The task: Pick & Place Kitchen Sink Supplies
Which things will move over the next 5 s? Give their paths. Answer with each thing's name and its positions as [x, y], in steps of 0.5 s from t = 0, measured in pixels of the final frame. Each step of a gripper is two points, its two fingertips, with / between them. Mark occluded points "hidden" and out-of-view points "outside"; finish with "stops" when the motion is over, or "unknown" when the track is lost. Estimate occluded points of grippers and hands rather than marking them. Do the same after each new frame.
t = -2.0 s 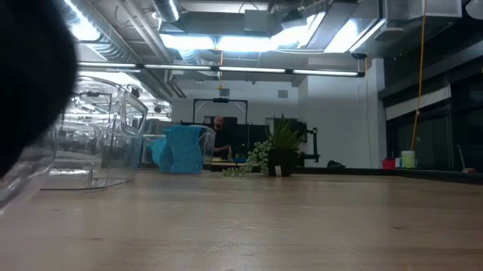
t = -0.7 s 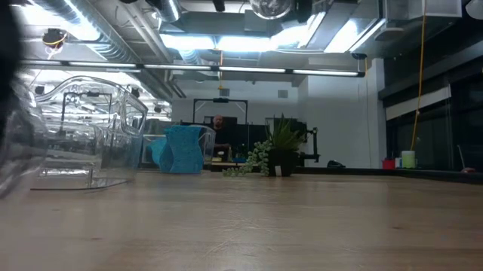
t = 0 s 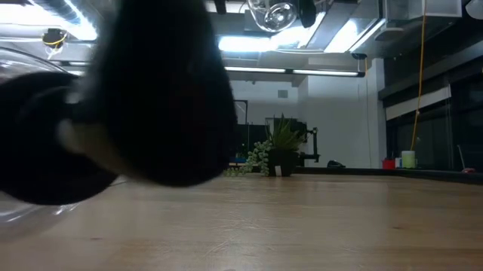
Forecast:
clear soap dispenser with black pump: [68, 137] [87, 139] [57, 134] hidden hidden hidden hidden hidden hidden hidden hidden
clear plastic bottle: [272, 9] [273, 10] [273, 8] [275, 4] [281, 1] [276, 0] [273, 1] [272, 5] [271, 9] [270, 12] [270, 13]
robot's right gripper: outside outside outside outside outside outside outside outside outside outside outside/[262, 1]

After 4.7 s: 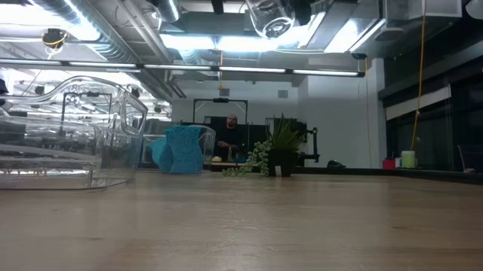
clear plastic bottle: [270, 13] [270, 13] [270, 13] [269, 13] [268, 13] [275, 7] [285, 0] [282, 0] [273, 5] [270, 15] [273, 19]
robot's right gripper: outside/[261, 1] outside outside/[261, 2] outside/[259, 4] outside/[259, 4] outside outside outside outside outside/[260, 8] [260, 2]/[264, 17]

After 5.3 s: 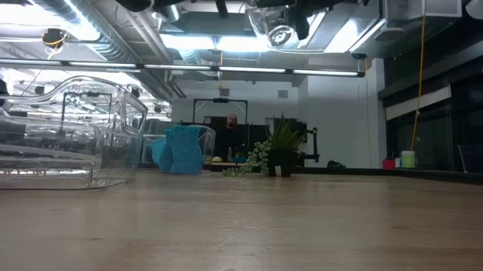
robot's right gripper: outside/[263, 14] outside/[261, 10] outside/[261, 9] outside/[260, 7] outside/[260, 6] outside/[260, 6] outside/[259, 2] outside/[259, 1] outside outside/[260, 8] outside/[260, 9]

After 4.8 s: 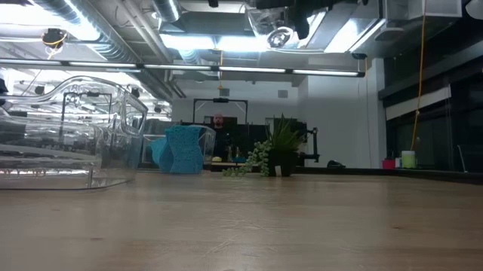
clear plastic bottle: [272, 20] [269, 13] stops
robot's right gripper: outside/[263, 14] outside/[259, 3] outside outside outside/[259, 1] outside outside outside/[256, 1] stops

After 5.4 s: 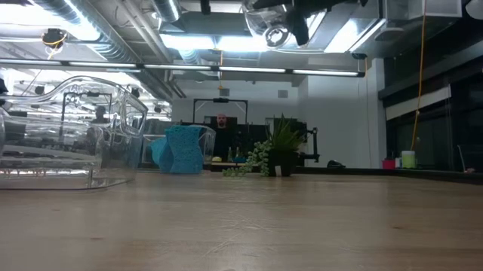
clear plastic bottle: [268, 19] [265, 17] [258, 12] [257, 16] [258, 19] [257, 16] [257, 15] [258, 24] [259, 26] [258, 20] [257, 14]
robot's right gripper: [256, 1]/[260, 18] outside/[256, 3] outside/[245, 5] outside/[247, 14] [248, 17]/[255, 32] outside/[248, 16] outside/[246, 11] [245, 5]/[250, 23] [252, 26]/[260, 40] outside/[248, 8] outside/[247, 7]

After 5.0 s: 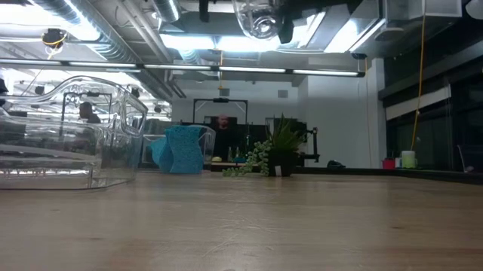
clear plastic bottle: [257, 14] [263, 31] [261, 28] [256, 14] [255, 13] [257, 18] [260, 28] [259, 27] [255, 18] [256, 19] [259, 26]
robot's right gripper: outside/[247, 7] [247, 6]/[252, 23] [251, 21]/[258, 36] outside outside/[244, 3] [244, 5]/[249, 22] [247, 15]/[254, 30] [249, 21]/[256, 35] outside/[244, 6] outside/[243, 8] [245, 11]/[252, 26]

